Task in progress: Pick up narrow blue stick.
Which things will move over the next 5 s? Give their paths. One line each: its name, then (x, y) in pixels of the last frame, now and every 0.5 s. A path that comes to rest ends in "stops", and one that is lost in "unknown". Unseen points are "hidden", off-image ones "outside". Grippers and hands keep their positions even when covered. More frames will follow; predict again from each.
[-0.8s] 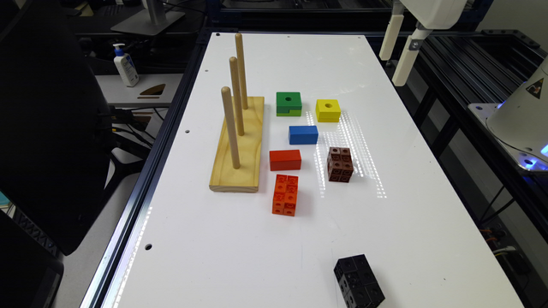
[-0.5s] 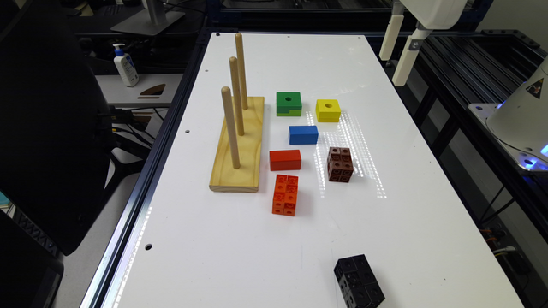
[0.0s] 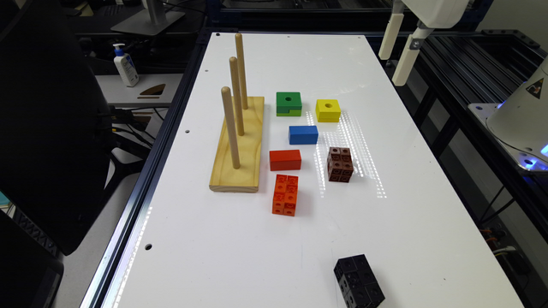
gripper: (390, 66) (386, 63) (365, 65) (339, 70) (323, 72) (318, 85) (313, 99) (311, 112) (311, 120) (307, 124) (303, 129)

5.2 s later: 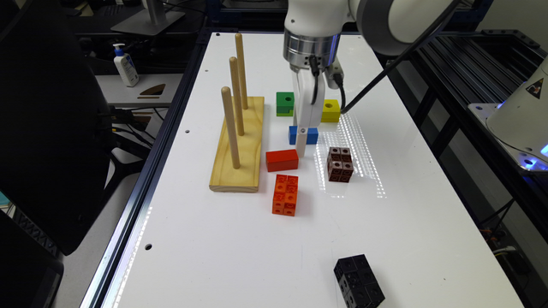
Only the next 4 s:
blue rectangular block: (303, 135) (303, 135) (304, 138) (304, 132) (305, 127) (306, 118) (307, 106) (308, 95) (308, 87)
gripper: (301, 134) (298, 136) (298, 136) (298, 136) (298, 125) (298, 121) (300, 108) (300, 101) (302, 84)

